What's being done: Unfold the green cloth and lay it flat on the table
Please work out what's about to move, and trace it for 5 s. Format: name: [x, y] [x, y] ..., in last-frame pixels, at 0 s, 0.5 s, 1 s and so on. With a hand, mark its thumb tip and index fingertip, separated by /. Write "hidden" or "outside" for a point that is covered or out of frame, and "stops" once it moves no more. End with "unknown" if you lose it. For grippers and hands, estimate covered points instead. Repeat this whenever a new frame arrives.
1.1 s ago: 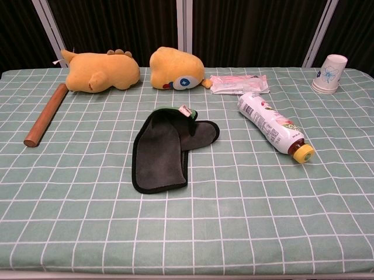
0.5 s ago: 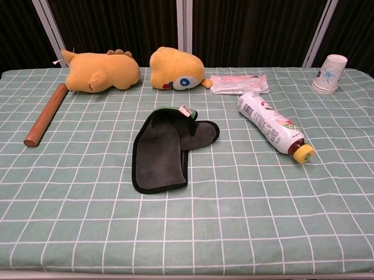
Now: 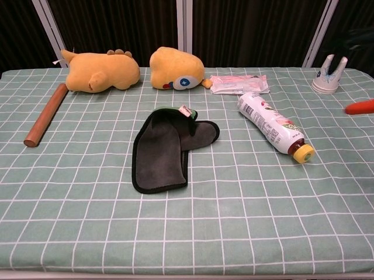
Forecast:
green and gray cloth: [168, 146] [168, 146] [168, 146] [168, 142] [164, 122] [153, 85] [144, 72] [140, 73] [142, 72] [147, 61] [144, 44]
left robot hand: outside outside outside outside outside [86, 85]/[84, 69] [106, 91]/[97, 75] [104, 104]/[97, 88] [90, 94]/[88, 83] [74, 63]/[72, 53] [66, 25]/[63, 18]
right robot hand: [346, 110]/[330, 74] [217, 105]/[202, 79] [186, 115]/[176, 98] [178, 102]/[171, 93] [166, 62]/[159, 56] [149, 13]/[143, 9] [133, 1]/[128, 0] [131, 2]/[125, 0] [144, 2]/[137, 0] [158, 1]/[151, 0] outside

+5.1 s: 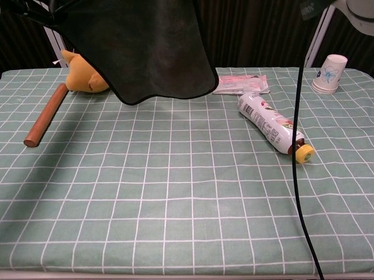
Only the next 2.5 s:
green and gray cloth: [143, 41] [143, 92] [141, 127] [145, 159] [142, 168] [141, 168]
left robot hand: [64, 17]/[61, 10] [57, 85]/[50, 78] [64, 131]/[59, 121] [83, 169]/[91, 141] [56, 141]/[67, 102] outside
right robot hand: outside [162, 65]/[153, 51] [163, 107]/[153, 93] [164, 168]/[147, 122] [225, 135]/[201, 84] outside

